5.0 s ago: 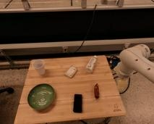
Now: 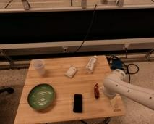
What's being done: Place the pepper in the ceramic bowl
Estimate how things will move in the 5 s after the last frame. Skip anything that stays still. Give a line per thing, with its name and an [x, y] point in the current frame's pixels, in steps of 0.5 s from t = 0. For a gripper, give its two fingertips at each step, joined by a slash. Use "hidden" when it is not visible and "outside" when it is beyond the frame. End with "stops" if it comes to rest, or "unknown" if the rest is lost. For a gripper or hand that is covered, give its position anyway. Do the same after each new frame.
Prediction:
robot's right gripper: [111, 106]/[99, 91] [111, 106]/[98, 92] [110, 106]/[97, 92] [109, 106]/[96, 93] [108, 106]/[94, 94] [107, 106]/[93, 95] [106, 106]/[92, 95] [106, 106]/[91, 94] [106, 106]/[92, 94] [106, 105]/[92, 94] [106, 104]/[92, 93]

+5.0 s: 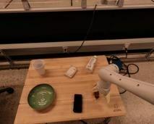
robot's right gripper: [106, 104]/[92, 93] [106, 104]/[92, 93] [106, 103]/[92, 92] [106, 102]/[92, 92] [106, 102]/[92, 91] [105, 101]/[92, 91] [105, 100]/[91, 90] [104, 99]/[90, 89] stops

